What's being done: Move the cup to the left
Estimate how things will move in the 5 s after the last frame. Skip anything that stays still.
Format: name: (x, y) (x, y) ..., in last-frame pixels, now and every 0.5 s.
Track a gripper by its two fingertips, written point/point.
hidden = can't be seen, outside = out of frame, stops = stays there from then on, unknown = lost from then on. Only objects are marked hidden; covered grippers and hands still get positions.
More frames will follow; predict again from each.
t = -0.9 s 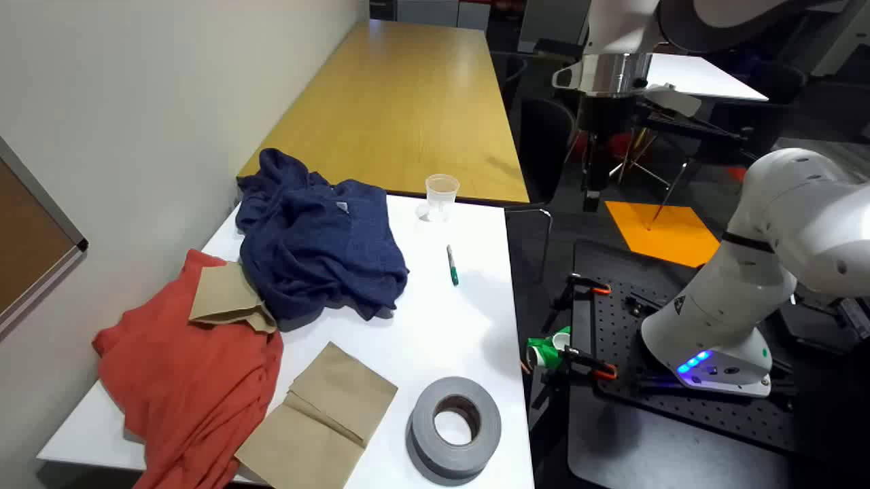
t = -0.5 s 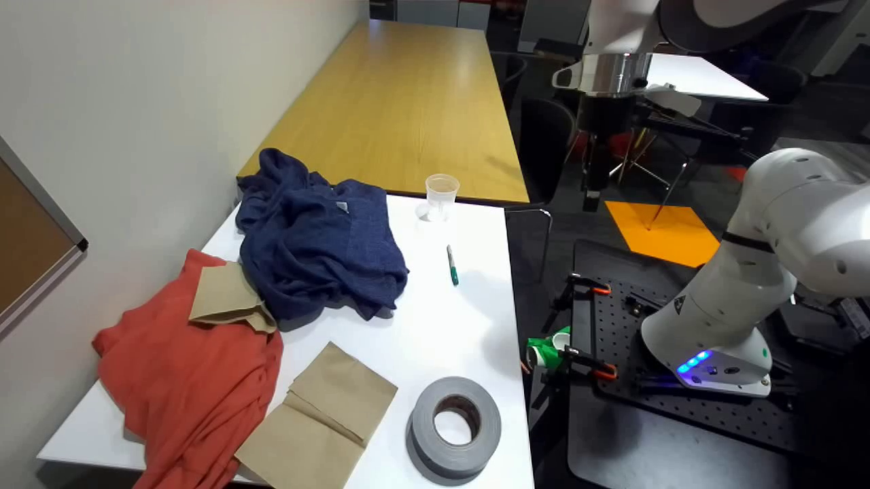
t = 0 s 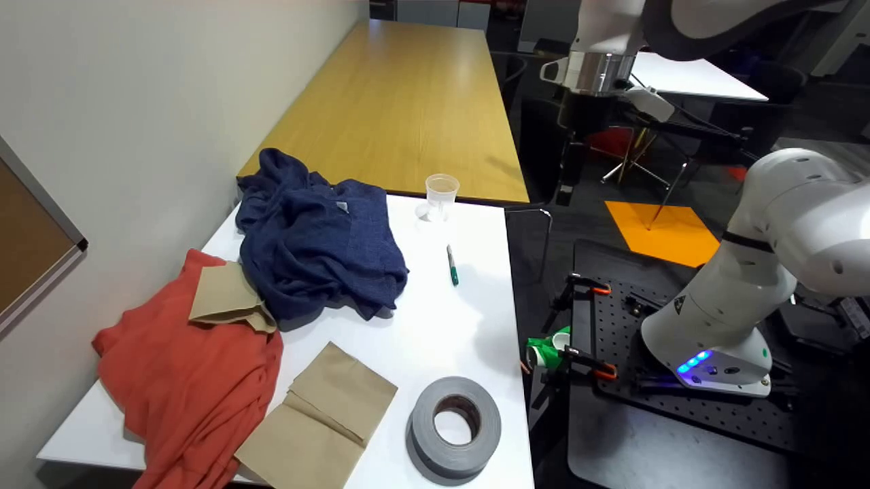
clear plastic cup: (440, 197) (440, 197) (440, 197) (440, 197) (440, 197) (440, 197) (440, 197) (442, 198) (439, 193) (447, 191) (459, 207)
gripper: (563, 186)/(561, 204) (516, 175)/(504, 192) (485, 166)/(468, 181) (464, 167)/(446, 183) (448, 174)/(430, 190) (442, 183)/(424, 198) (441, 195)/(427, 206) (436, 202)/(432, 205) (431, 196)/(430, 196) (435, 184)/(434, 185) (454, 203)/(453, 204)

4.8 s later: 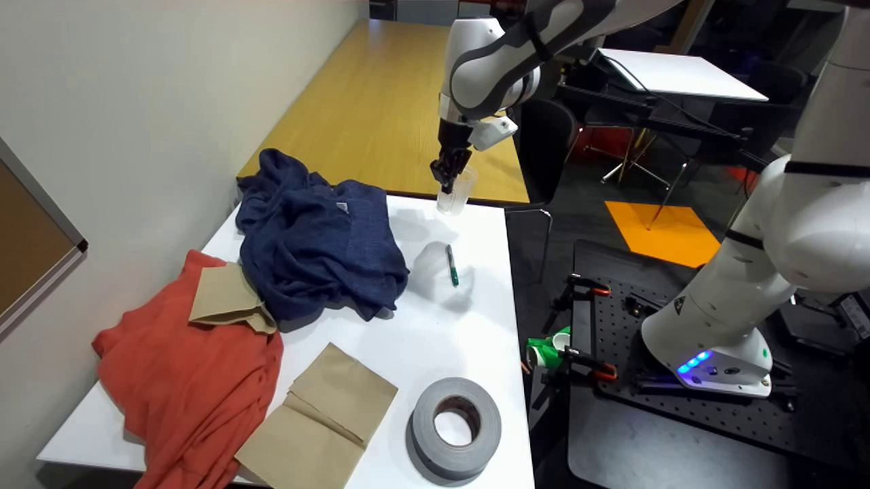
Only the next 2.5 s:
clear plastic cup: (455, 192) (466, 230) (464, 269) (446, 292) (434, 302) (425, 309)
gripper: (447, 191)/(446, 192) (461, 232)/(460, 233) (462, 279)/(461, 280) (448, 304)/(448, 306) (429, 318)/(429, 319) (426, 318)/(428, 329)

